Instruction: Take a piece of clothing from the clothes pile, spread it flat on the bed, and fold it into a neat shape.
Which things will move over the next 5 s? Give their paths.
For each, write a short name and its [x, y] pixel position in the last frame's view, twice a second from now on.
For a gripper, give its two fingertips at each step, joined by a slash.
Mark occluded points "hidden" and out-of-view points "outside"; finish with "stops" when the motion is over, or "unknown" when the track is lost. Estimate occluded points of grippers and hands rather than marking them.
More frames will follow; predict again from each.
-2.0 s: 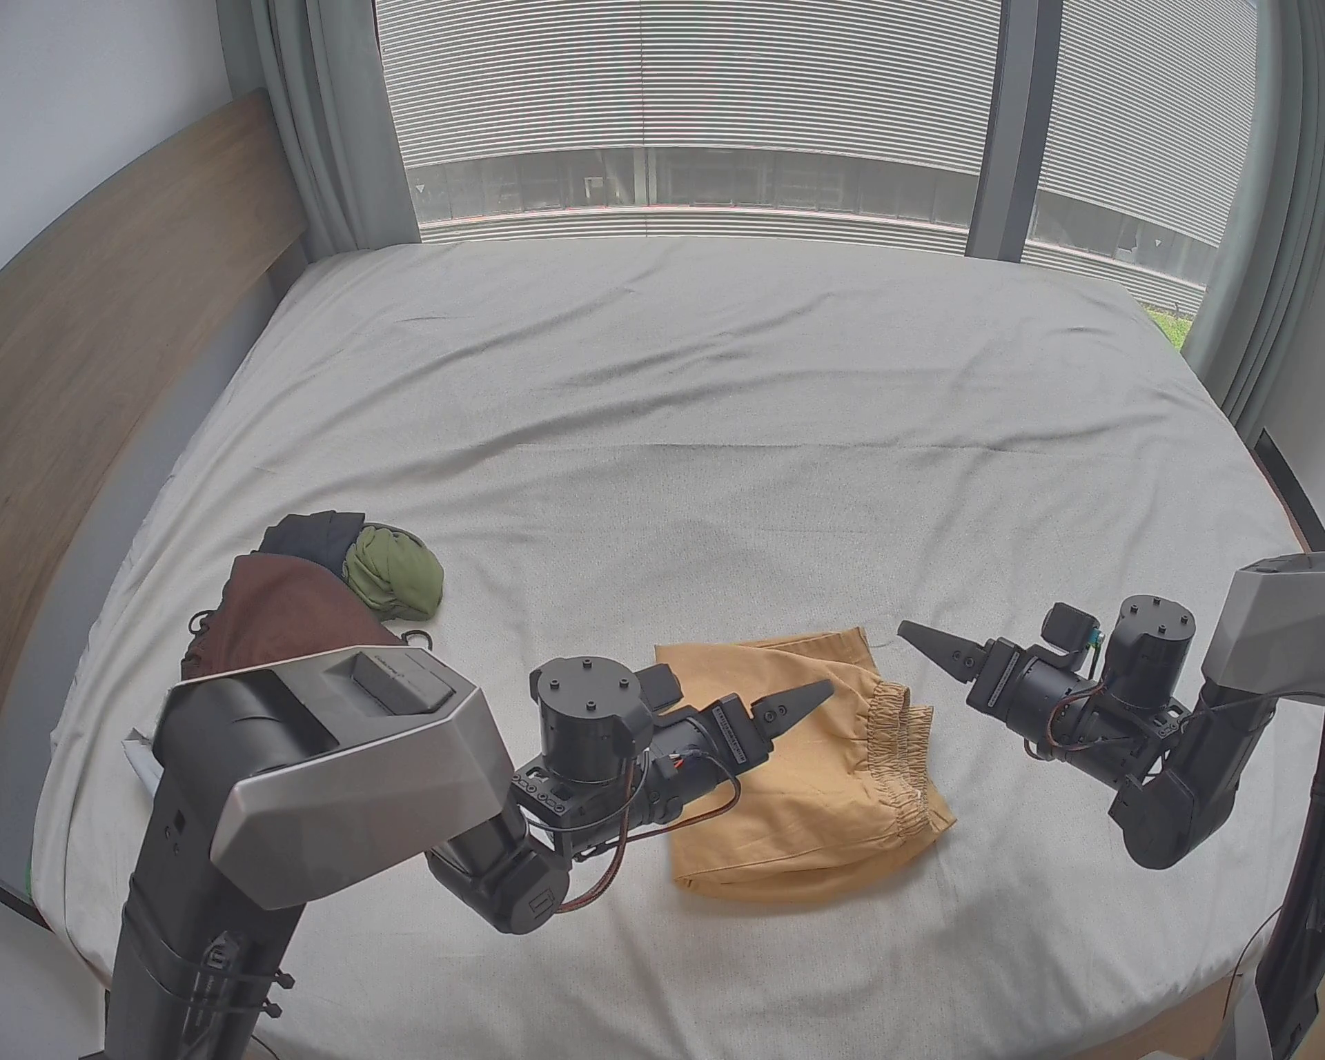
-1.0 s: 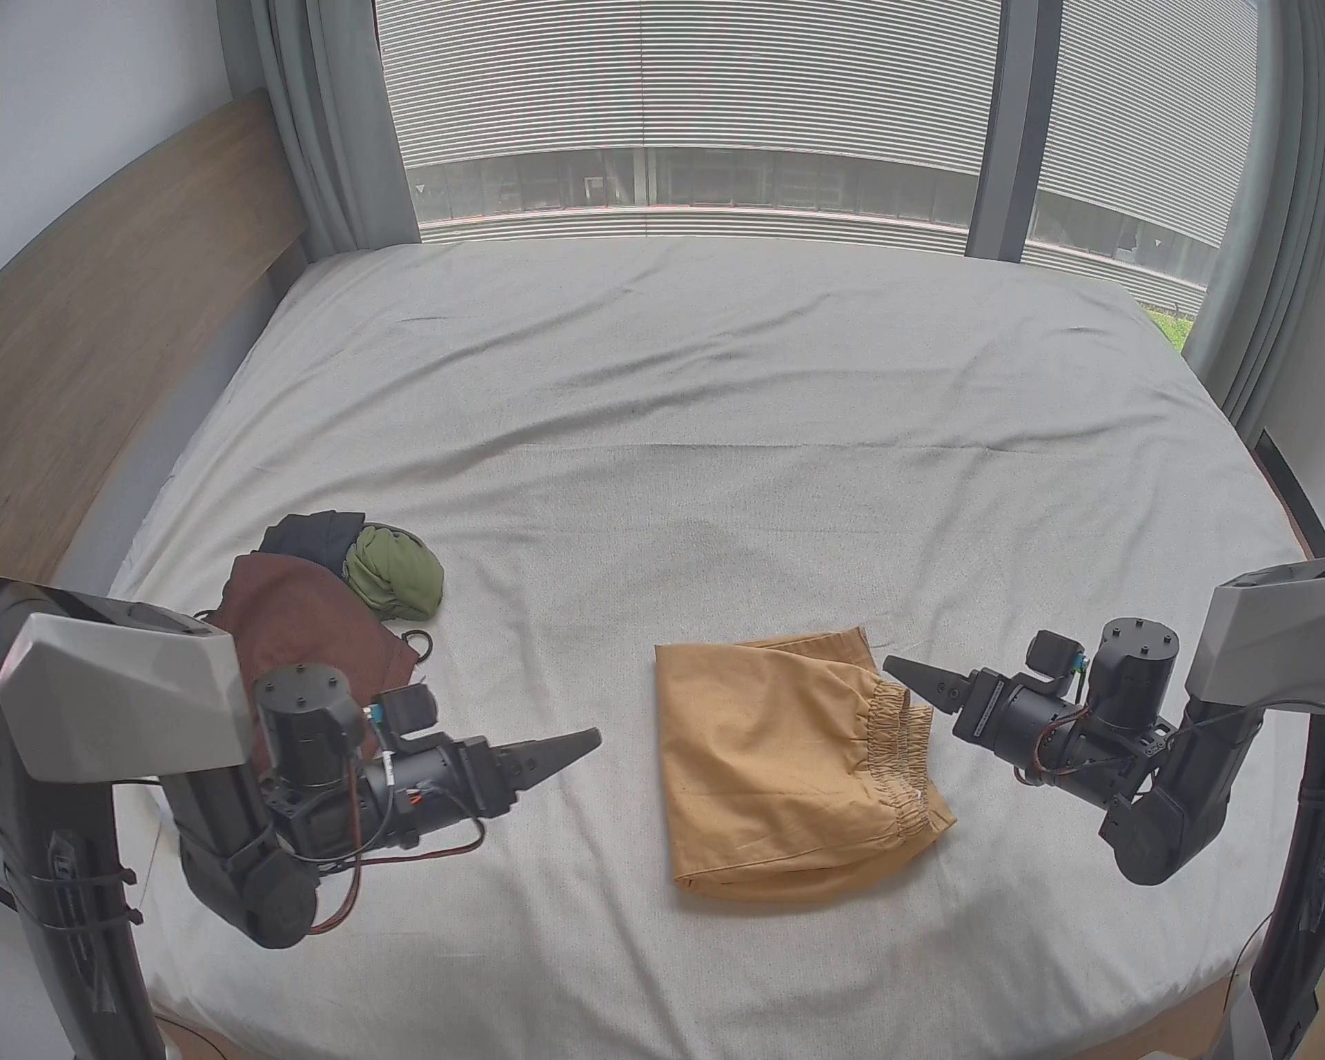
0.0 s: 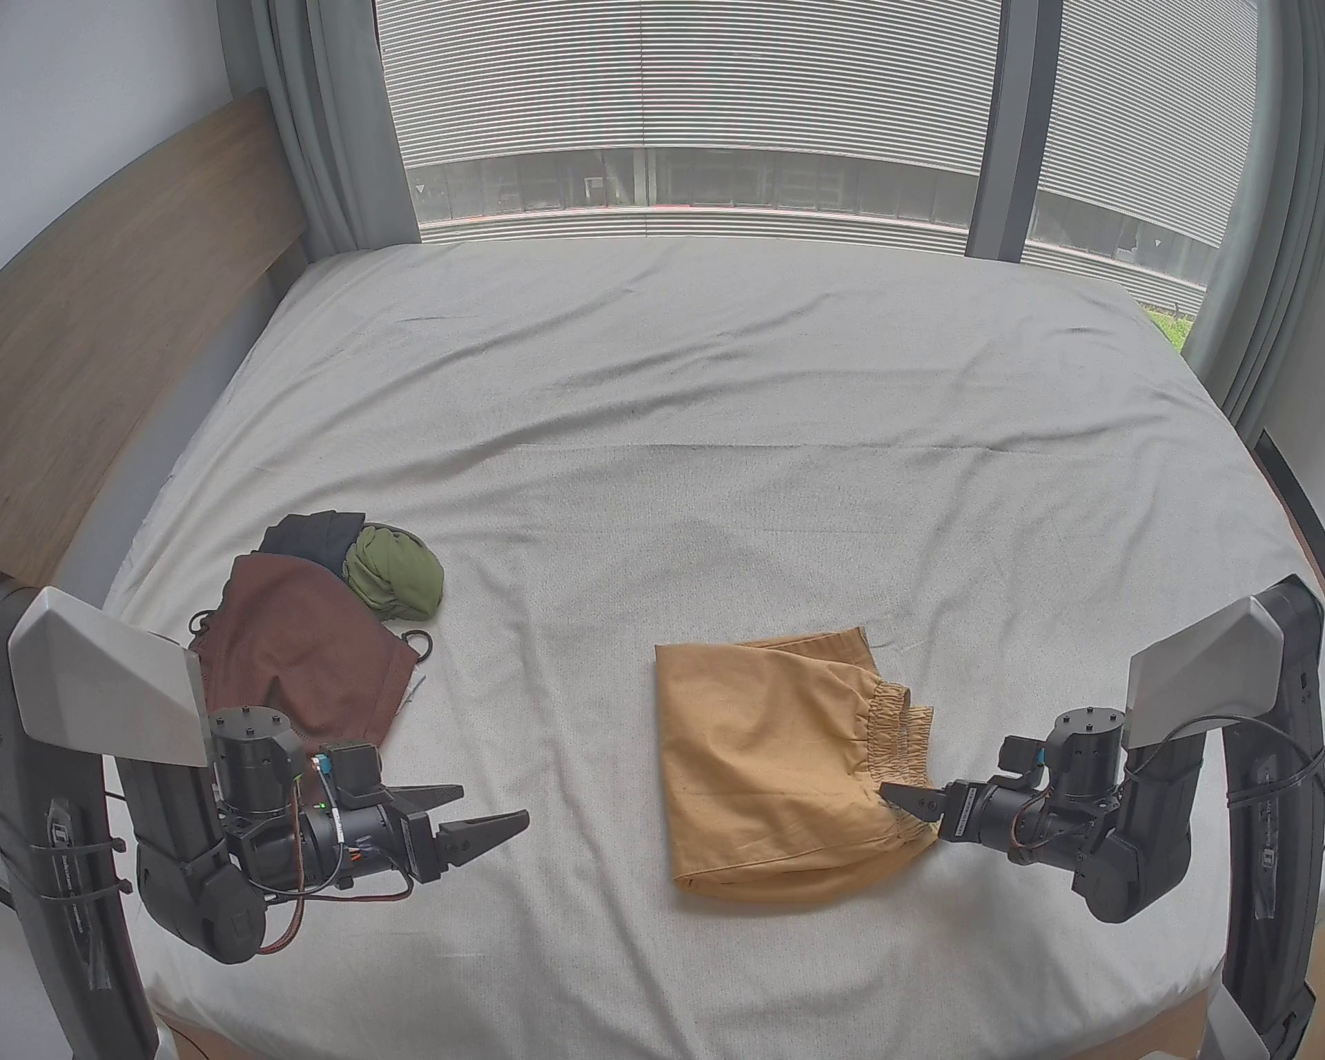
tan folded shorts: [793, 768] [793, 768] [793, 768] [791, 768] [783, 765] [774, 762] [774, 704] [764, 643] [749, 567] [742, 550] [734, 554]
robot's left gripper: [461, 787]/[523, 816] [465, 797]/[527, 825] [465, 798]/[528, 826] [460, 792]/[523, 830] [450, 787]/[514, 831] [440, 783]/[499, 826] stops
robot's right gripper: [886, 784]/[945, 789] [873, 798]/[931, 804] [845, 792]/[899, 806] [844, 792]/[890, 804] [856, 802]/[871, 805] [835, 772]/[849, 775] [820, 666]/[833, 670] [806, 589]/[818, 595] [790, 502]/[802, 510] [780, 489]/[792, 498] [752, 470]/[766, 478]

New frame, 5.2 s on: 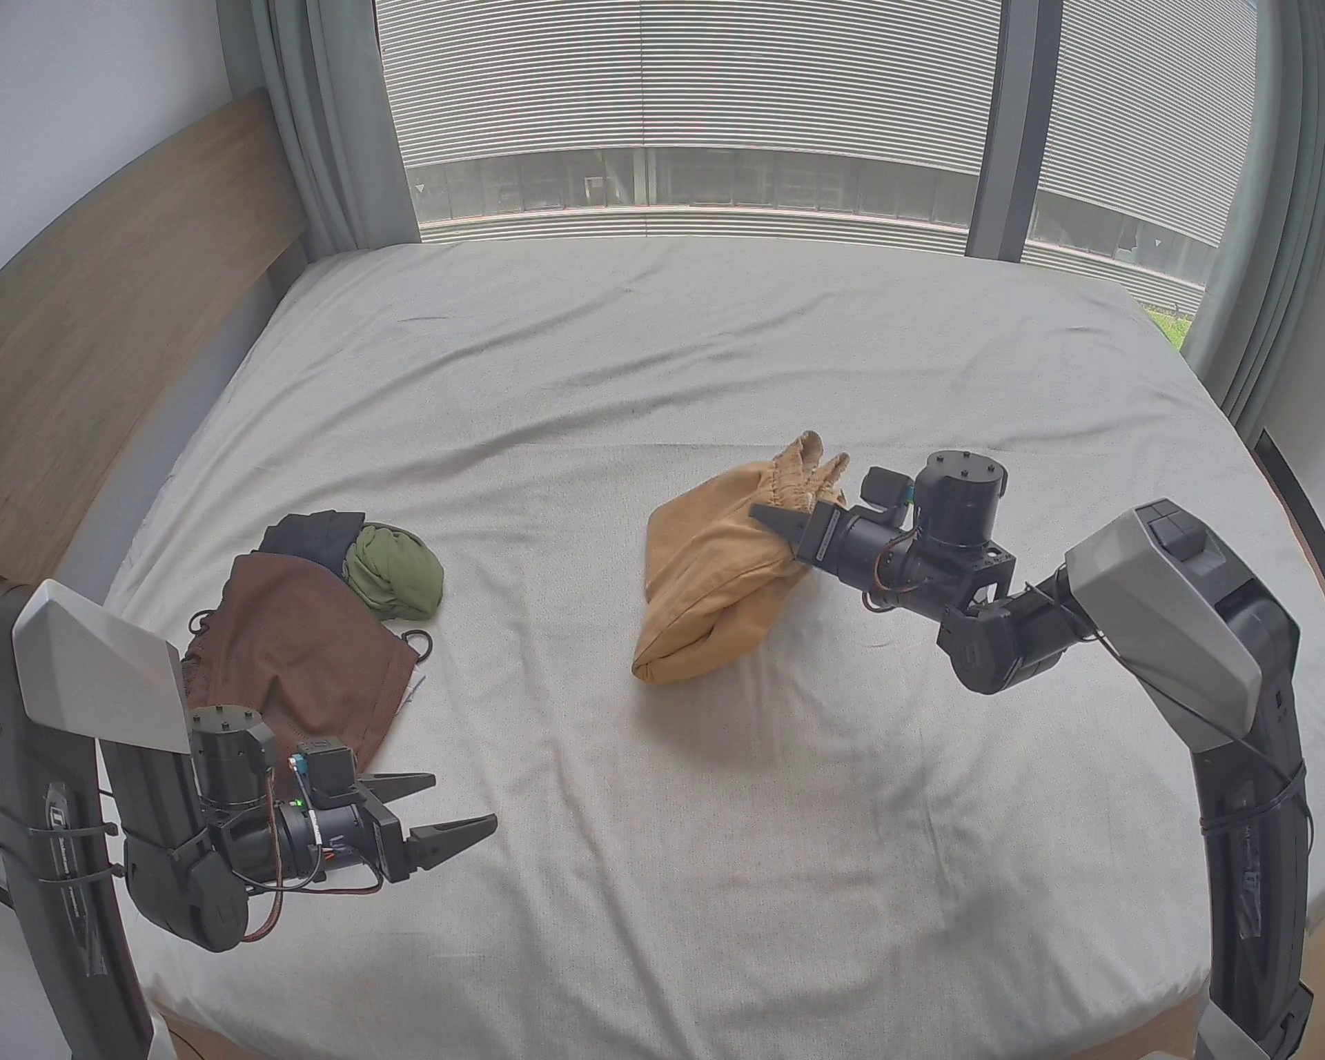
tan folded shorts: [731, 561] [752, 603] [763, 611] stops
robot's left gripper: [433, 777]/[492, 820] [435, 781]/[493, 824] [434, 781]/[492, 823] [434, 777]/[492, 819] [432, 773]/[490, 814] [428, 766]/[486, 807] [425, 733]/[482, 776] [346, 628]/[409, 688] [268, 673]/[327, 752] [206, 849]/[264, 971] [144, 917]/[226, 1016]
robot's right gripper: [757, 507]/[771, 514] [811, 575]/[824, 581] [796, 608]/[836, 622] [870, 525]/[915, 550] [793, 527]/[843, 549] [783, 598]/[837, 612] [820, 510]/[875, 531] [1017, 463]/[1067, 475] [1247, 651]/[1262, 612] [1284, 838]/[1319, 763] [1283, 837]/outside

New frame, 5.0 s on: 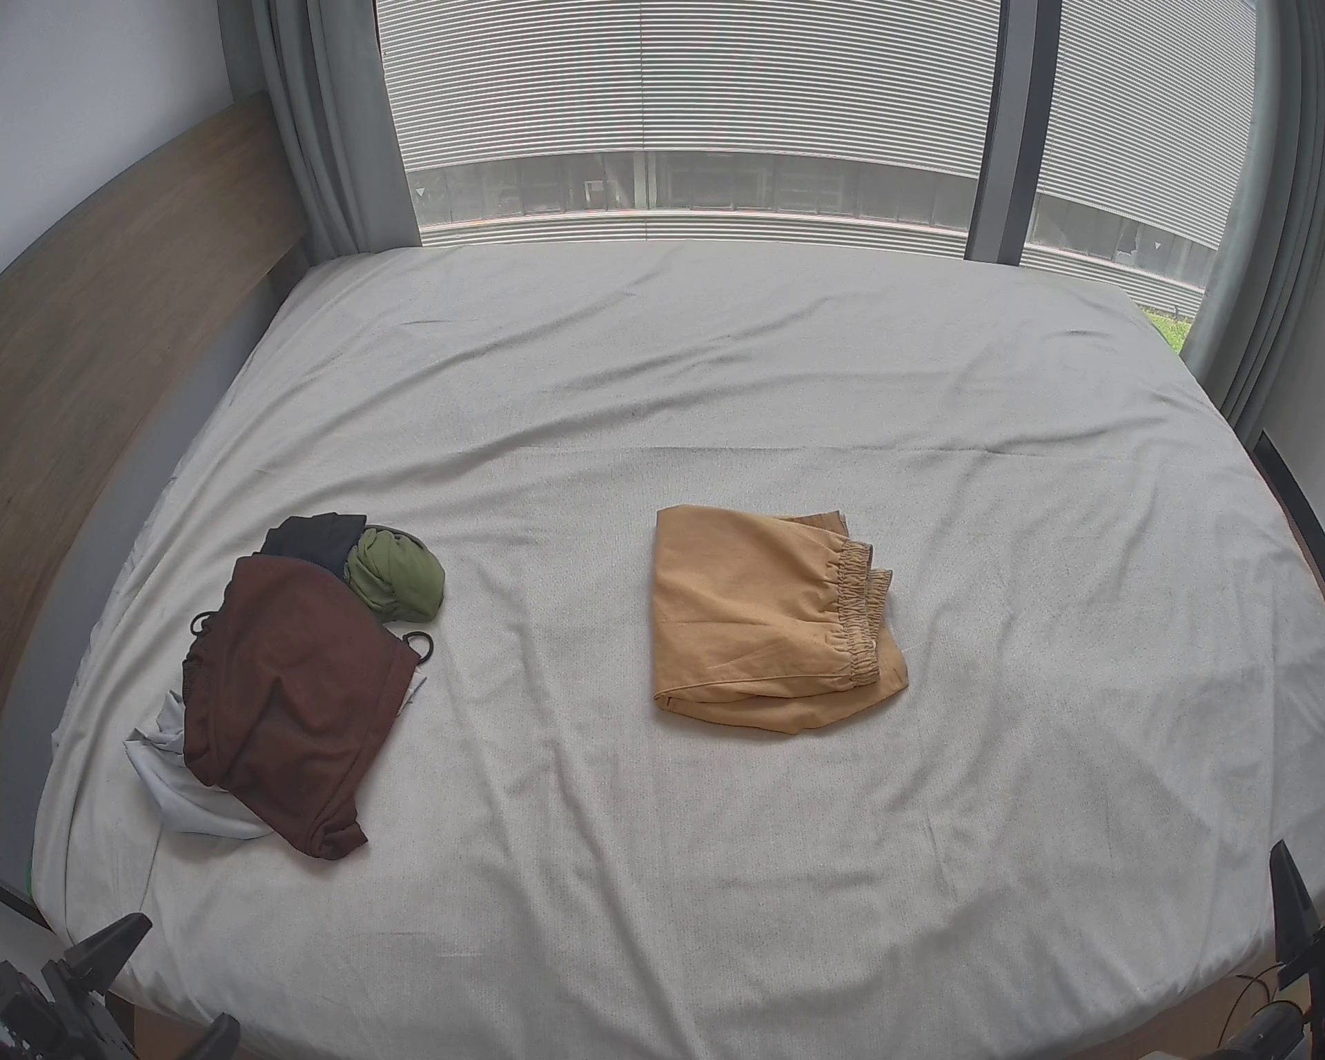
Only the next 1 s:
robot's left gripper: [144, 917]/[226, 1016] [82, 884]/[173, 954] [63, 890]/[158, 943]
robot's right gripper: [1283, 837]/outside [1260, 872]/outside [1254, 879]/[1322, 834]

